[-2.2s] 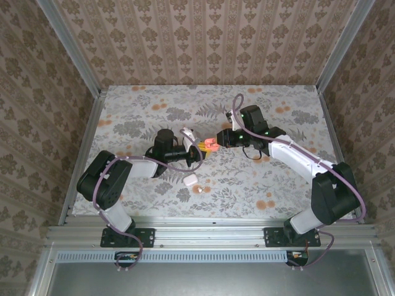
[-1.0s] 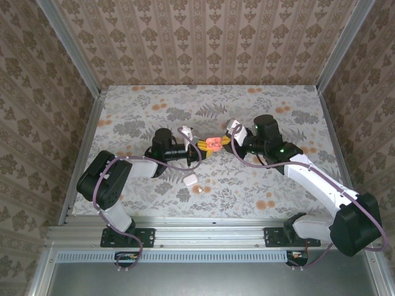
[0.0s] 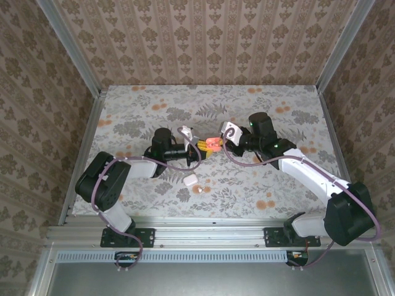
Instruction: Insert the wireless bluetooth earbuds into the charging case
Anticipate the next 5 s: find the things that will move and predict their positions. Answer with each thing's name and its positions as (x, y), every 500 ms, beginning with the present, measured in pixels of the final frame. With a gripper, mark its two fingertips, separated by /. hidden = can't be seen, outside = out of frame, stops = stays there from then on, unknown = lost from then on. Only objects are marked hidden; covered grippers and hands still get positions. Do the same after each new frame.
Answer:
pink charging case: (214, 144) (214, 145) (214, 146) (214, 146) (213, 146) (214, 145) (216, 150) (217, 152) stops
pink earbud: (217, 145) (216, 146) (216, 147) (216, 147) (216, 147) (217, 146) (220, 151) (220, 152) hidden hidden hidden
robot's left gripper: (211, 148)/(212, 151) (211, 148)/(212, 151) (211, 150)/(212, 152) (211, 150)/(212, 152) (211, 149)/(212, 152) (211, 148)/(212, 151) (213, 154)/(214, 157) stops
robot's right gripper: (219, 141)/(221, 139) (219, 143)/(220, 139) (220, 146)/(221, 142) (219, 146)/(219, 143) (219, 151)/(219, 143) (224, 155)/(227, 143) (225, 161)/(232, 144) (217, 159)/(220, 145) (221, 163)/(223, 150) (221, 159)/(223, 146) (217, 157)/(217, 152)

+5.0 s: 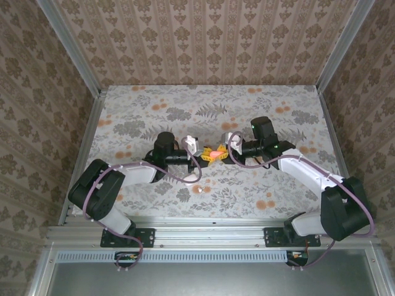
pink charging case: (217, 154) (222, 157) (236, 158) (243, 159) (249, 160) (253, 161) stops
robot's left gripper: (214, 156)/(215, 159) (213, 149)/(216, 161) (204, 148)/(212, 157) (194, 150)/(204, 156) (183, 166)/(194, 171) (180, 173)/(190, 181) (178, 175)/(187, 185) (179, 174)/(186, 185) (184, 173)/(191, 184) (186, 176)/(193, 186) (187, 177)/(192, 185)
robot's right gripper: (217, 157)/(217, 152) (223, 159)/(223, 155) (237, 158)/(238, 156) (242, 158)/(243, 157) (248, 160)/(250, 159) (252, 160)/(256, 158) (253, 154)/(259, 150) (240, 154)/(246, 150) (233, 155)/(240, 150) (233, 153)/(240, 148) (234, 152)/(242, 146)

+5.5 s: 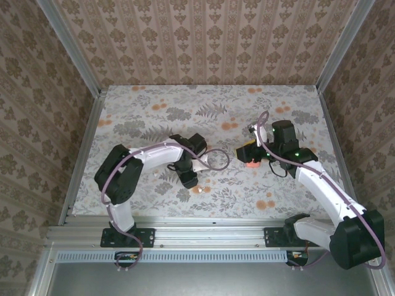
white charging case: hidden hidden hidden (199, 172) (199, 172) (201, 171) (204, 168) (207, 166) (212, 162) (213, 159) (209, 161)
robot's left gripper: (187, 179)/(190, 186) (191, 172)/(193, 180) (195, 169)/(196, 177) (194, 170)/(196, 178) (195, 170)/(196, 177) (195, 170)/(196, 177) (194, 169)/(196, 177) (193, 154)/(198, 170) (196, 156)/(198, 171) (202, 154)/(203, 168) (206, 157)/(205, 169)
robot's right gripper: (235, 151)/(243, 146) (228, 163)/(235, 165) (205, 172)/(211, 174) (203, 172)/(209, 174) (203, 170)/(208, 172) (199, 172)/(204, 173) (197, 172)/(200, 173) (208, 169)/(210, 168) (220, 164)/(221, 161) (219, 163)/(218, 159) (215, 165)/(214, 161)

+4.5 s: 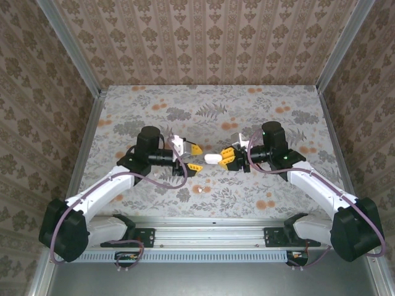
white charging case: (213, 159) (209, 161) (209, 160) (208, 161) (206, 161) stops
robot's right gripper: (219, 163)/(218, 159) (215, 165)/(214, 161) (214, 164)/(213, 160) (214, 164)/(213, 159) (216, 163)/(216, 152) (210, 166)/(210, 152) (206, 166)/(205, 155) (207, 163)/(207, 158) (210, 162)/(210, 157) (208, 161)/(208, 157) (207, 161)/(206, 157)

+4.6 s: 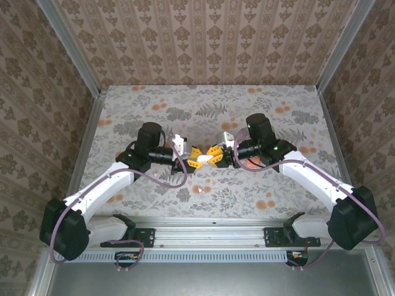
white charging case: (205, 159) (204, 159) (204, 159) (205, 158) (195, 149) (178, 135) (164, 134) (159, 144) stops
robot's left gripper: (203, 158)/(202, 165) (203, 159)/(203, 165) (203, 161)/(203, 165) (203, 160)/(202, 164) (199, 155)/(199, 158) (178, 138)/(180, 140) (163, 138)/(166, 140) (159, 148)/(162, 149) stops
robot's right gripper: (208, 161)/(207, 157) (206, 161)/(206, 157) (206, 162)/(205, 153) (211, 154)/(211, 144) (213, 146)/(215, 136) (207, 144)/(212, 134) (210, 167)/(213, 155) (209, 190)/(204, 180) (204, 194)/(198, 186) (203, 193)/(197, 186) (201, 192)/(197, 187)

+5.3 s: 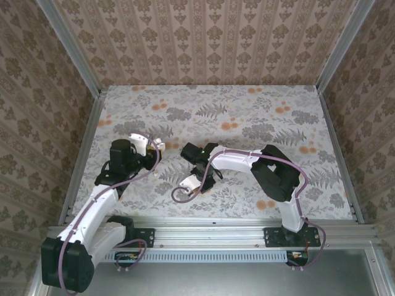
white charging case: (158, 145) (167, 149) (181, 147) (190, 148) (194, 151) stops
robot's left gripper: (158, 150)/(161, 151) (166, 153)/(169, 155) (182, 150)/(184, 152) (192, 153)/(193, 156) (194, 154)/(196, 157) stops
robot's right gripper: (201, 190)/(198, 187) (199, 182)/(197, 178) (204, 153)/(206, 149) (201, 146)/(201, 141) (199, 148)/(199, 143) (200, 147)/(200, 142) (200, 149)/(200, 144) (201, 150)/(201, 144) (201, 151)/(200, 144) stops

